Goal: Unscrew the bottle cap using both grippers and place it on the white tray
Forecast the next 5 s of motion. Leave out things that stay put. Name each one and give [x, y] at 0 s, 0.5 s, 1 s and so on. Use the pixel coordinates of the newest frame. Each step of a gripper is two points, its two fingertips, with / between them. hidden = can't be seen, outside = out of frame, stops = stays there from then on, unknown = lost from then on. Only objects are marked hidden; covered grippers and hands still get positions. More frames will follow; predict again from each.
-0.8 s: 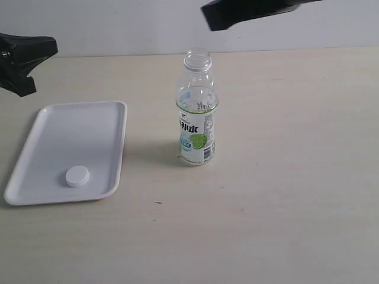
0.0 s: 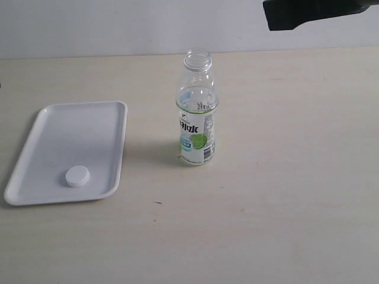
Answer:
robot's left gripper: [0, 75]/[1, 75] outside outside outside outside outside stops
robot's right gripper: outside outside outside outside outside outside outside [272, 22]/[272, 22] outside outside outside

